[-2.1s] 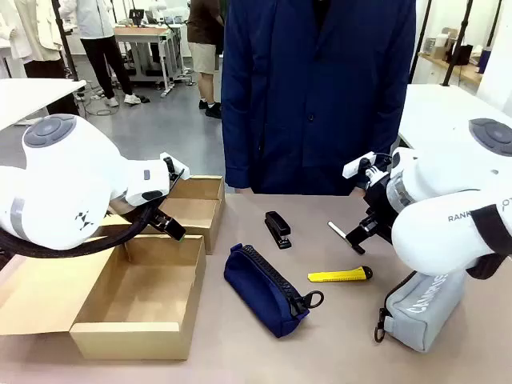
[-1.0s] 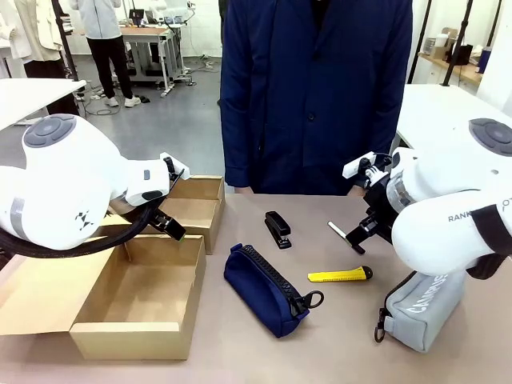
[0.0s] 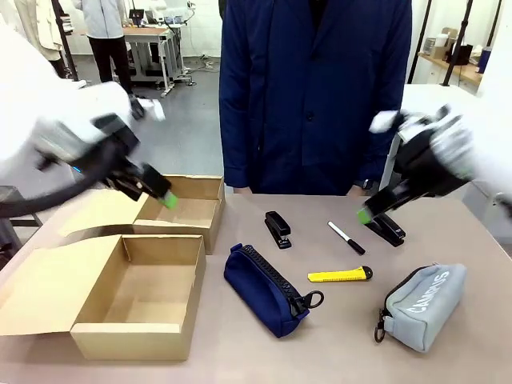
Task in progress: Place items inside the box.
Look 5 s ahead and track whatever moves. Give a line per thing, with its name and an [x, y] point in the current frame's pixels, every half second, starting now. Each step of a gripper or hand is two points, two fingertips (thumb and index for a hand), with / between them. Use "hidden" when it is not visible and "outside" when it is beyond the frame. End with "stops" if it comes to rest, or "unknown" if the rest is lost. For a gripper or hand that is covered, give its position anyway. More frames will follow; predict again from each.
yellow utility knife: [340, 275] [340, 275] [340, 275] [340, 275] [338, 269] [327, 240] [315, 211] [269, 196] [171, 203] [170, 213] [170, 213]
hand on the left: [254, 204]/[247, 216] [255, 204]/[248, 216] [257, 201]/[250, 213] [264, 186]/[258, 197] [273, 175]/[270, 186] [288, 183]/[294, 190] [304, 191]/[318, 195] [275, 199]/[283, 202] [178, 206]/[162, 214] [181, 200]/[159, 207] [217, 196]/[205, 206]
robot's left gripper: [177, 208]/[146, 199] [42, 140]/[52, 166] outside outside stops
robot's right gripper: [385, 210]/[355, 221] outside outside outside outside [503, 224]/[492, 211] outside outside [471, 183]/[436, 157] [318, 289]/[272, 286] [305, 263]/[262, 267]

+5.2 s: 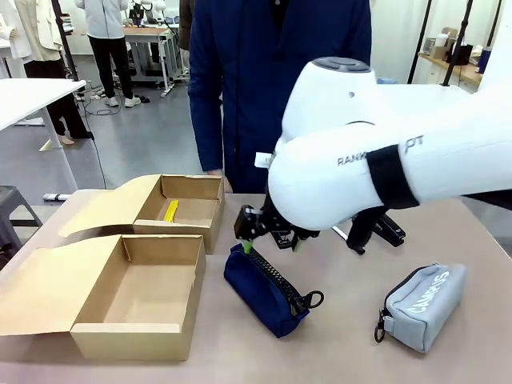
navy blue pencil case: [268, 290] [268, 290] [268, 290] [268, 290] [268, 290] [268, 291] [266, 292] [260, 302] [274, 317] [313, 326] [307, 328]
large black stapler: [384, 226] [384, 226] [384, 226] [384, 226] [384, 226] [384, 226] [384, 227] [385, 227] hidden [309, 166] [243, 175]
hand on the left: [232, 194]/[223, 206] outside outside outside outside [246, 202]/[239, 214] outside outside outside [311, 153]/[305, 181] [257, 171]/[245, 187]
hand on the right: outside outside outside outside outside [364, 210]/[385, 221] [373, 226]/[396, 239] [371, 227]/[387, 238] [350, 199]/[365, 210] [322, 157]/[333, 172] outside
robot's right gripper: [293, 251]/[250, 252] [282, 243]/[241, 237] [280, 249]/[237, 250] [285, 259]/[247, 275] [286, 267]/[251, 283] [265, 288]/[258, 292] [262, 290]/[259, 291] [258, 291]/[255, 293] [253, 313]/[249, 314] [307, 315]/[303, 315] [312, 325]/[307, 325]

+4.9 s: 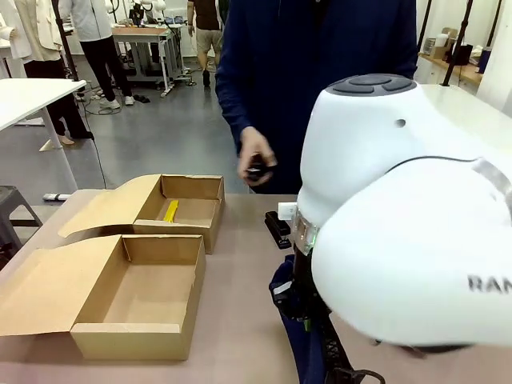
navy blue pencil case: [313, 332] [286, 311] [191, 271] [142, 280] [139, 284] [150, 290] [160, 291] [164, 288] stops
large black stapler: [257, 167] [187, 204] [186, 208] hidden hidden hidden hidden hidden hidden hidden hidden
hand on the left: [273, 163]/[262, 180] [196, 203]/[176, 214] [195, 203]/[178, 208] outside outside outside outside outside outside [248, 198]/[242, 210] outside
hand on the right: outside outside outside [337, 199]/[343, 211] outside outside outside outside outside [331, 214]/[340, 230] [332, 223]/[340, 230]
robot's right gripper: [309, 324]/[305, 325] [291, 309]/[286, 308] [192, 263]/[188, 262] [148, 272]/[143, 271] [145, 269]/[141, 268] [156, 283]/[152, 282] [180, 286]/[154, 282] [186, 283]/[146, 276] [185, 279]/[142, 272] [195, 262]/[142, 263] [203, 262]/[148, 264]

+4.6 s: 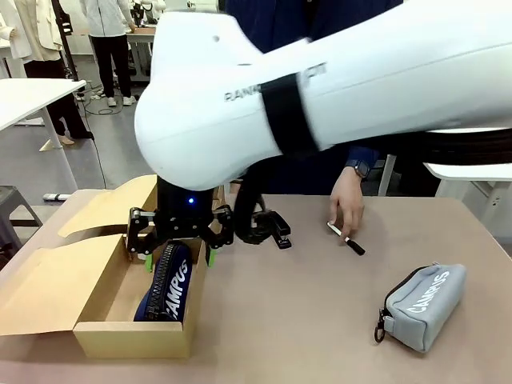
white marker with black cap: [346, 238] [340, 229] [293, 174] [266, 158] [190, 195] [160, 211] stops
hand on the left: [248, 198]/[242, 210] outside [274, 159]/[269, 178] [255, 156]/[262, 164] [196, 190]/[189, 199] [197, 187]/[183, 193] outside outside outside outside outside
hand on the right: [332, 223]/[343, 238] [332, 223]/[339, 228] [298, 172]/[302, 179] [282, 162]/[288, 172] [324, 188]/[329, 198] [339, 199]/[344, 210] [330, 199]/[336, 210] [324, 197]/[331, 208] [323, 197]/[330, 209] [319, 192]/[325, 201] [338, 213]/[354, 223]
robot's right gripper: [204, 263]/[148, 266] [202, 260]/[147, 261] [212, 248]/[157, 242] [306, 214]/[258, 187] [443, 183]/[422, 127] outside/[506, 186] [506, 252]/[498, 209] outside/[506, 202] outside/[505, 203] [501, 251]/[484, 213] [422, 230]/[378, 216]

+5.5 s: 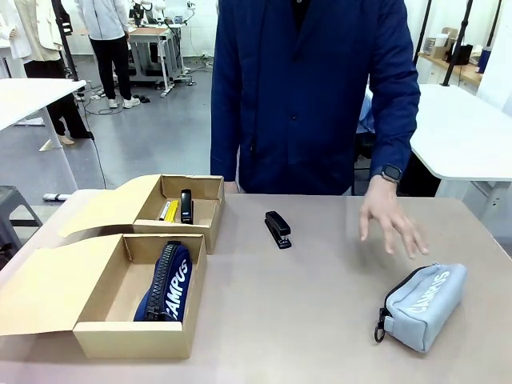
light grey pencil case: [424, 306] [425, 310] [406, 277] [340, 212] [257, 158] [195, 174] [191, 197] [193, 205] stops
hand on the left: [241, 197]/[234, 208] [245, 196]/[237, 207] [248, 194]/[240, 205] [256, 170]/[243, 178] [253, 144]/[235, 146] [197, 165]/[176, 155] [190, 194]/[170, 189] [193, 210]/[171, 206] [186, 171]/[172, 177] [211, 179]/[201, 188] [236, 198]/[227, 209]
hand on the right: [363, 239]/[390, 253] [395, 276]/[425, 301] [389, 249]/[409, 274] [332, 186]/[339, 201] [278, 141]/[277, 151] [324, 185]/[332, 193] [341, 196]/[348, 205] [342, 197]/[348, 207] [338, 197]/[345, 208] [332, 197]/[339, 208] [326, 197]/[334, 208]
robot's right gripper: outside outside outside outside outside [393, 261]/[353, 246] [388, 259]/[347, 245] [318, 237]/[274, 231] [304, 215]/[267, 214] [294, 206]/[260, 204] [298, 211]/[266, 214]

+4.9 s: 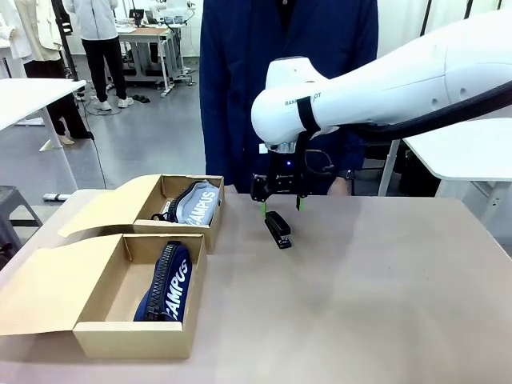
small black stapler: [278, 230] [278, 230] [278, 230] [278, 230] [279, 231] [288, 240] [327, 274] [345, 282] [348, 272] [357, 261] [387, 241]
cardboard box with hinged lid: [152, 212] [152, 212] [152, 212] [152, 212] [152, 212] [152, 212] [152, 212] [157, 208] [165, 201] [172, 198] [178, 206]
hand on the left: [238, 197]/[230, 207] outside outside outside outside [239, 195]/[231, 205] [215, 184]/[201, 187] [189, 157]/[176, 166] [162, 121]/[152, 144] [152, 102]/[145, 131] [214, 158]/[203, 158]
hand on the right: [327, 197]/[334, 208] [327, 197]/[335, 208] [329, 197]/[337, 208] [330, 197]/[338, 208] [330, 197]/[337, 208] [316, 191]/[322, 202] [253, 163]/[254, 174] [203, 147]/[198, 164] [163, 140]/[151, 166] [143, 143]/[127, 173] [200, 191]/[200, 202]
robot's right gripper: [297, 210]/[264, 213] [298, 213]/[267, 217] [291, 221]/[260, 224] [277, 231]/[274, 232] [281, 230]/[269, 232] [284, 234]/[272, 236] [324, 264]/[308, 266] [335, 282]/[318, 283] [290, 266]/[275, 257] [357, 251]/[347, 238] [373, 244]/[365, 230]

